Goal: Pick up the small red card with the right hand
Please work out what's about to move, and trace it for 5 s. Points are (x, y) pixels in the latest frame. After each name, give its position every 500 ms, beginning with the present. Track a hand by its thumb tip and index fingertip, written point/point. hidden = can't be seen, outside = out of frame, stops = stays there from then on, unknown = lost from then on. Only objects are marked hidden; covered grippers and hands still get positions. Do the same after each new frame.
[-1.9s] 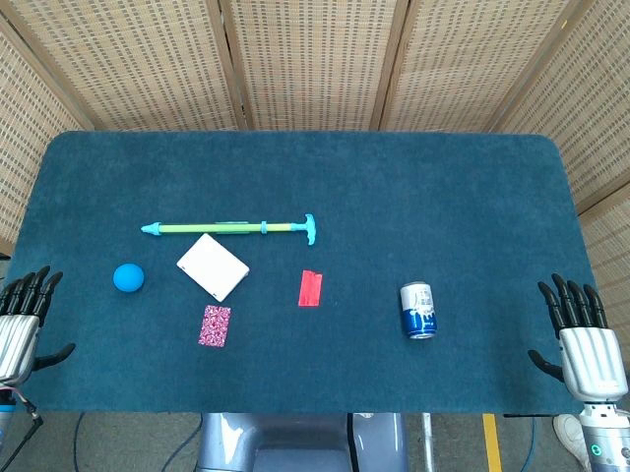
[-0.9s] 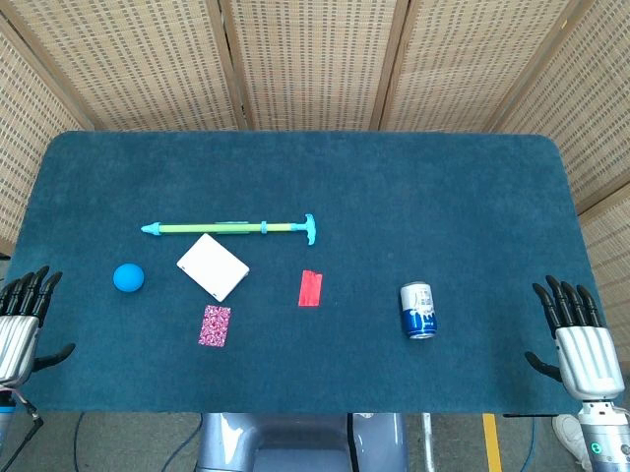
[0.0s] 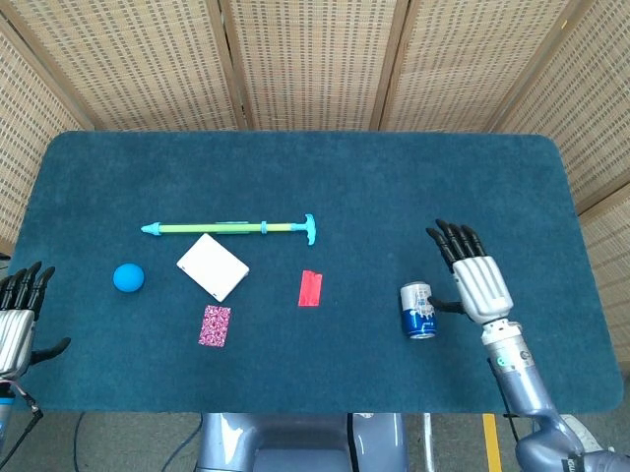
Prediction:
right robot hand: (429, 298)/(427, 229) (369, 306)/(367, 234) (336, 312)/(328, 243) (317, 313)/(307, 248) (310, 307)/(301, 248) (307, 309)/(297, 253) (303, 309)/(293, 253) (303, 307)/(294, 251) (305, 302)/(298, 248) (309, 296)/(301, 242) (312, 293)/(301, 246)

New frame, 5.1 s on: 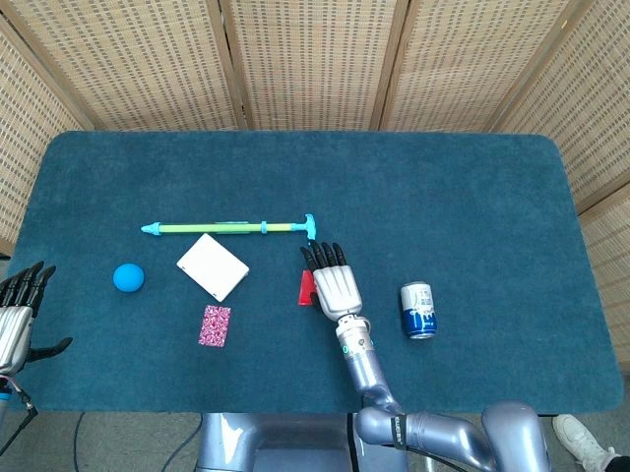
right robot hand: (312, 293)/(301, 247) (310, 312)/(299, 259) (311, 307)/(302, 256) (310, 305)/(306, 270) (310, 303)/(309, 286) (310, 302)/(311, 292) (310, 301)/(311, 294) (311, 300)/(311, 296) (311, 298)/(309, 295) (308, 296)/(306, 292) (306, 289)/(304, 284)

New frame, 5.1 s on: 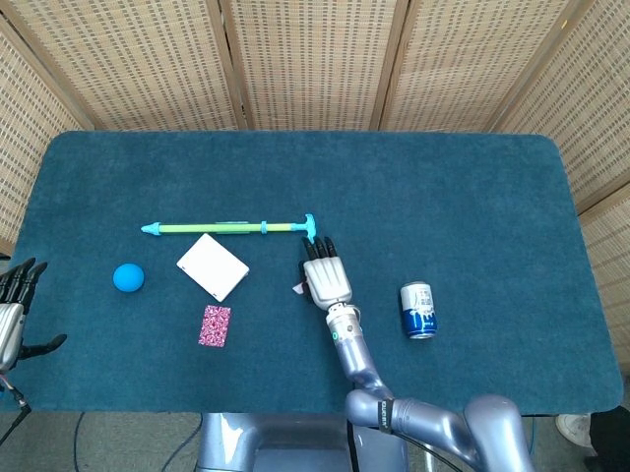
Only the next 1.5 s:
small red card: (303, 284) (311, 267) (321, 250) (339, 270)
right robot hand: (305, 287)/(303, 282) (315, 264)/(314, 259) (323, 250)/(323, 246) (345, 269)/(345, 265)

